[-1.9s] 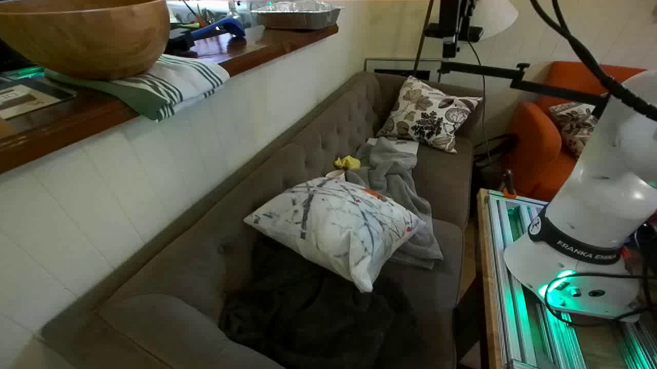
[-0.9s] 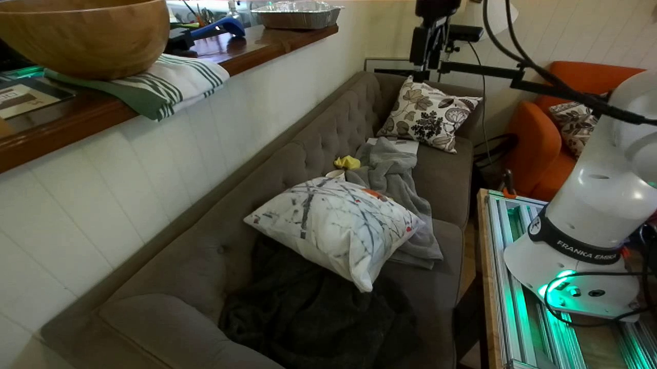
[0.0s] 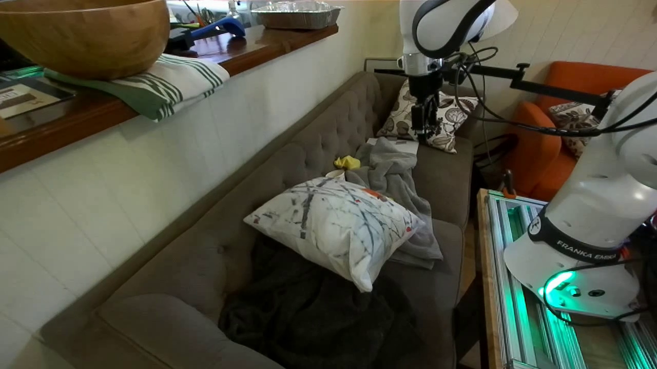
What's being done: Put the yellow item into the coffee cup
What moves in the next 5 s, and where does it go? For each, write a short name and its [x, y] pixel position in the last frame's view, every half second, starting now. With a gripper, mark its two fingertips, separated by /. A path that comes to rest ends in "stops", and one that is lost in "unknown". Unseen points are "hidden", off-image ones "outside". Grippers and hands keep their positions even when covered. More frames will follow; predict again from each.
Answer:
gripper: [432, 124]/[423, 139] [429, 123]/[419, 138] [404, 139]/[397, 153] [391, 159]/[390, 172] [394, 166]/[393, 179] [388, 172]/[385, 185] [388, 185]/[384, 199] [390, 191]/[385, 202] [389, 196]/[385, 204] [388, 198]/[386, 203] [393, 192]/[390, 197]

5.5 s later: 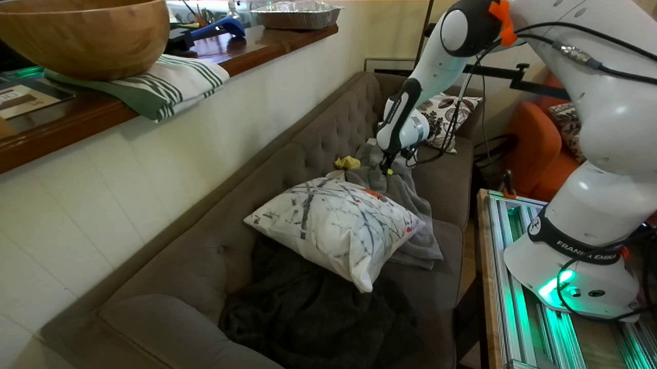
small yellow item: [388, 171] [362, 160] [346, 154] [342, 157] [338, 161] [336, 164] hidden hidden hidden hidden hidden
gripper: [388, 168]/[385, 173] [358, 147]/[354, 151] [349, 150]/[345, 153] [342, 152]/[338, 155] [338, 158]/[334, 161] [337, 162]/[332, 166] [341, 159]/[331, 168] [351, 163]/[343, 172] [371, 172]/[366, 180] [374, 171]/[370, 180] [376, 183]/[374, 192]

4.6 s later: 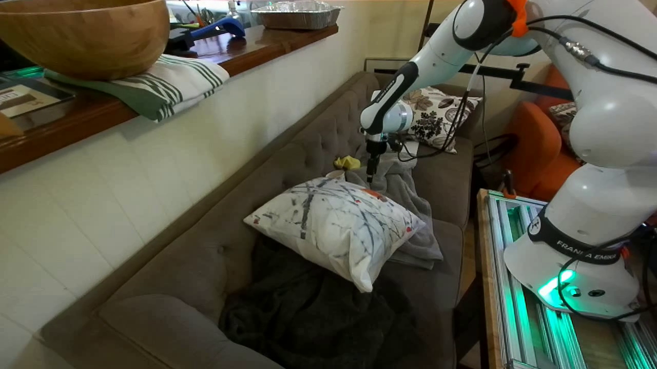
gripper: [374, 173]/[370, 181] [377, 186]/[375, 194] [376, 193]/[375, 201] [376, 198]/[375, 203] [374, 199]/[374, 204] [379, 196]/[379, 199] [379, 195]/[378, 198] [373, 194]/[372, 198] [372, 198]/[371, 201] [374, 201]/[374, 205] [374, 195]/[373, 198]

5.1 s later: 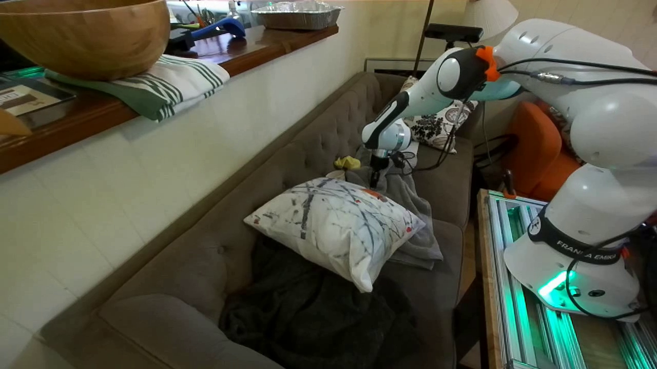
gripper: [373, 191]/[372, 194] [359, 156]/[357, 158] [345, 160]/[343, 162] [343, 170]/[341, 172] [344, 169]/[341, 172] [346, 168]/[339, 173] [353, 164]/[344, 171] [356, 169]/[351, 175] [355, 168]/[350, 173] [358, 167]/[353, 173] [372, 155]/[368, 163]

